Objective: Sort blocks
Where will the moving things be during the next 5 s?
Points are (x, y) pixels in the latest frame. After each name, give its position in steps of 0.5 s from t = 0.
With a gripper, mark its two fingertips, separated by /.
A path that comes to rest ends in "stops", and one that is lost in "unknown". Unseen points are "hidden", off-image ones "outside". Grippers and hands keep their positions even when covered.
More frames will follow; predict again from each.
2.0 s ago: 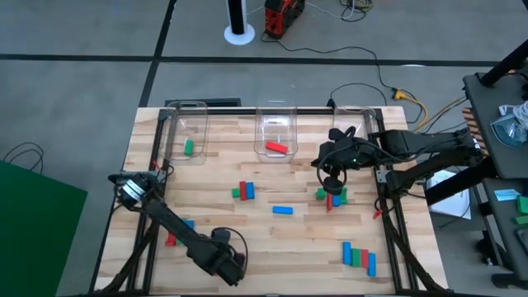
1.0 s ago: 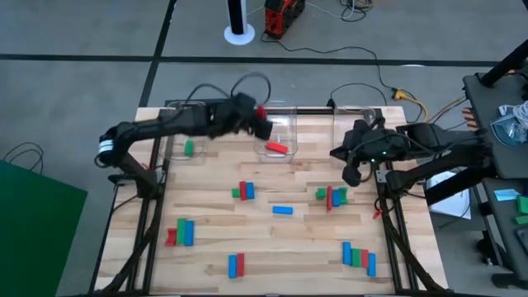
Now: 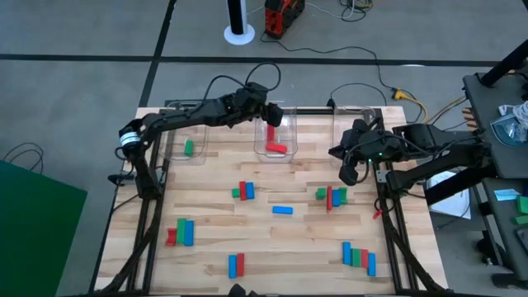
left gripper: (265, 119)/(271, 106) (261, 132)/(264, 120) (232, 160)/(237, 148) (207, 159)/(211, 147) (193, 151)/(196, 139) stops
right gripper: (329, 153)/(330, 149) (328, 153)/(329, 150) (309, 167)/(310, 163) (291, 190)/(291, 180) (284, 208)/(282, 195) (283, 214)/(281, 201) (283, 215)/(280, 203) (282, 215)/(280, 204) (282, 214)/(280, 205) (282, 214)/(281, 207) (281, 207)/(280, 200)

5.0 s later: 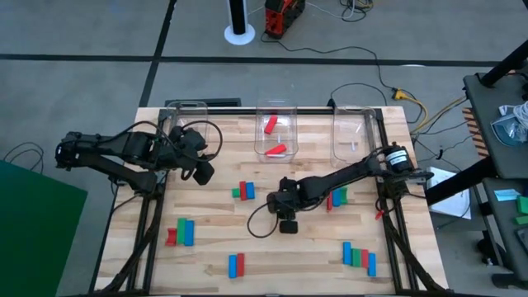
blue block: hidden hidden hidden hidden (349, 124) (347, 130) (342, 139) stops
right gripper: (281, 207)/(280, 200) (299, 166)/(301, 161) (317, 125)/(321, 121) (331, 113)/(336, 110) (341, 121)/(348, 119) (344, 131)/(350, 128) (340, 135)/(351, 131) (337, 132)/(349, 126) (337, 133)/(347, 126) (340, 145)/(348, 136) (342, 149)/(349, 139)

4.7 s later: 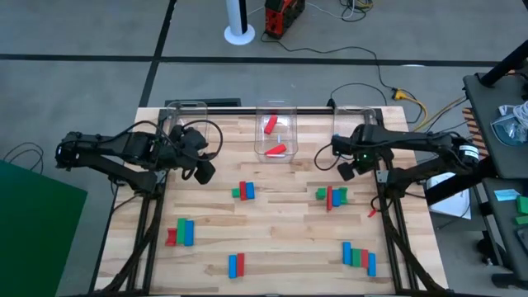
right gripper: (342, 150)/(349, 140) (342, 149)/(349, 139) (342, 147)/(349, 137) (342, 146)/(350, 136) (337, 153)/(342, 141) (331, 169)/(332, 156) (324, 186)/(322, 172) (320, 194)/(318, 181) (322, 196)/(319, 184) stops

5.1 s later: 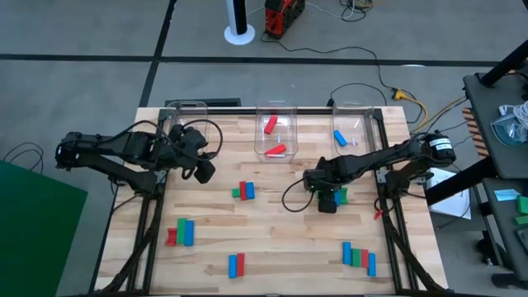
green block: (321, 192) (290, 183) (266, 162) (267, 144) (269, 135) (268, 139) stops
left gripper: (195, 151)/(198, 139) (224, 152)/(218, 139) (233, 151)/(229, 138) (246, 145)/(242, 130) (257, 144)/(252, 130) (259, 149)/(253, 132) (261, 153)/(255, 134) (262, 153)/(257, 135) (264, 152)/(259, 136) stops
right gripper: (322, 196)/(319, 186) (295, 185)/(293, 178) (271, 166)/(273, 155) (274, 147)/(276, 138) (276, 136)/(279, 130) (274, 140)/(277, 134) (272, 144)/(275, 139) stops

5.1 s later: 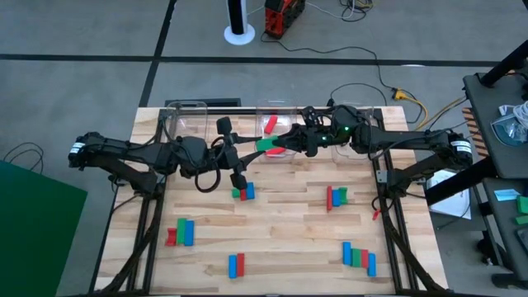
green block: (267, 144) (267, 144) (228, 130) (205, 121) hidden hidden hidden hidden hidden hidden hidden
left gripper: (265, 151)/(262, 138) (265, 151)/(262, 138) (227, 136)/(222, 125) (196, 129)/(191, 119) (183, 134)/(180, 124) (183, 137)/(179, 126) (182, 140)/(179, 129) (183, 140)/(178, 127) (184, 139)/(177, 124) (191, 150)/(191, 133) (191, 161)/(195, 145)
right gripper: (272, 144)/(275, 139) (272, 144)/(275, 139) (273, 138)/(276, 139) (274, 135)/(276, 139) (274, 136)/(276, 140) (274, 136)/(276, 140) (274, 137)/(276, 141) (274, 137)/(276, 141) (274, 137)/(276, 141) (275, 143)/(276, 139) (285, 166)/(288, 158)

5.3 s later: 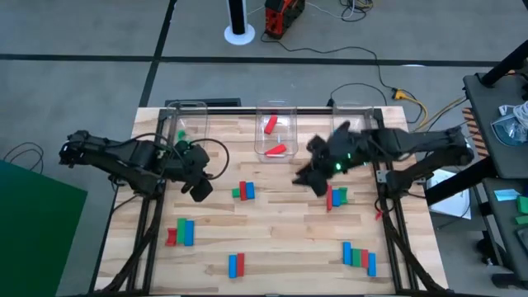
right gripper: (292, 182)/(296, 172) (327, 189)/(347, 167) (331, 218)/(346, 200) (336, 239)/(349, 225) (339, 252)/(351, 239) (340, 257)/(351, 243) (341, 256)/(352, 243) (341, 257)/(353, 246) (342, 258)/(354, 248) (342, 257)/(356, 252) (342, 257)/(356, 252)

